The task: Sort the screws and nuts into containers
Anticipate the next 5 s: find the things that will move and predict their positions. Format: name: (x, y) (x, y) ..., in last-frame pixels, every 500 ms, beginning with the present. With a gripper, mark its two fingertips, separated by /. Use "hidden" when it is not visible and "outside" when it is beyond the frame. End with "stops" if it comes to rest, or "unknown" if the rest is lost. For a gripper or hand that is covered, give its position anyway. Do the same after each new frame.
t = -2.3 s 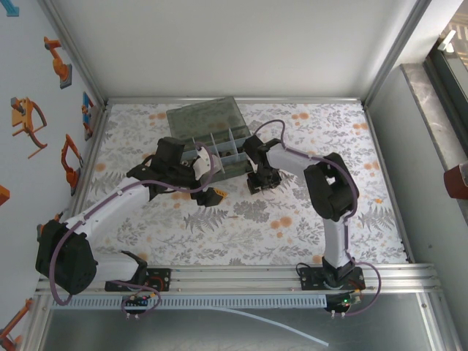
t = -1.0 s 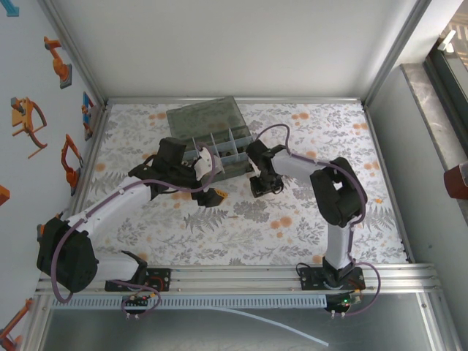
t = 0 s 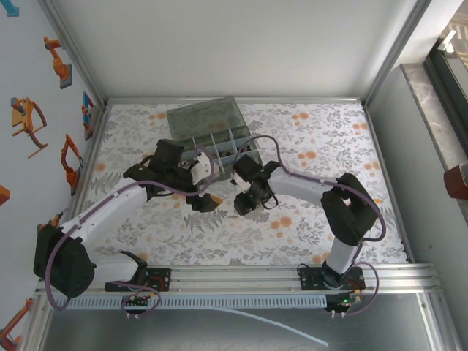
robot's left gripper: (216, 177)/(221, 201) (194, 189)/(203, 215) (188, 190)/(200, 214) (193, 179)/(206, 202) (198, 159)/(213, 178) (197, 155)/(212, 174) (200, 157)/(214, 176) (209, 162)/(220, 182) (209, 163)/(220, 182) (208, 162)/(220, 182) (200, 157)/(215, 176)
robot's right gripper: (240, 208)/(249, 202) (230, 216)/(237, 207) (230, 215)/(232, 211) (234, 204)/(234, 204) (233, 145)/(233, 145) (233, 157)/(237, 155) (267, 160)/(274, 160) (274, 175)/(278, 175) (276, 172)/(276, 172) (272, 162)/(272, 162) (237, 148)/(237, 148)

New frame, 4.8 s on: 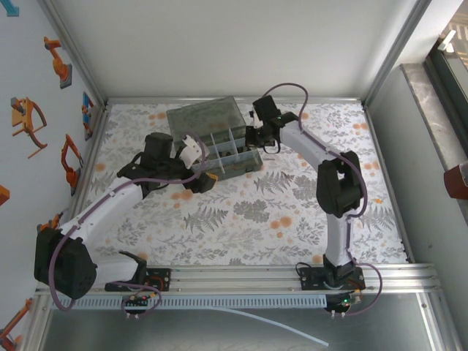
robot's right gripper: (248, 140)/(248, 140) (238, 156)/(238, 156) (247, 151)/(256, 150) (265, 146)/(274, 145) (263, 158)/(272, 158) (266, 168)/(272, 167) (266, 169)/(270, 169) (260, 178)/(265, 177) (262, 181)/(262, 181) (257, 174)/(257, 174) (241, 164)/(241, 164)

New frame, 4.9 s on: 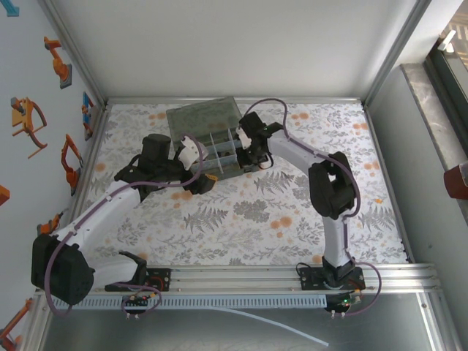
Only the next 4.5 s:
robot's left gripper: (202, 159)/(216, 178) (202, 159)/(216, 178) (210, 165)/(221, 184) (212, 166)/(222, 186) (212, 166)/(222, 186) (210, 164)/(221, 185) (207, 162)/(219, 182) (191, 157)/(211, 173) (130, 178)/(157, 177) (128, 172)/(153, 169)
robot's right gripper: (241, 163)/(241, 163) (265, 160)/(271, 159) (283, 178)/(289, 177) (283, 174)/(287, 174) (276, 174)/(276, 174) (238, 154)/(238, 154) (227, 160)/(229, 159) (255, 150)/(266, 149) (317, 167)/(345, 171) (324, 172)/(350, 178)

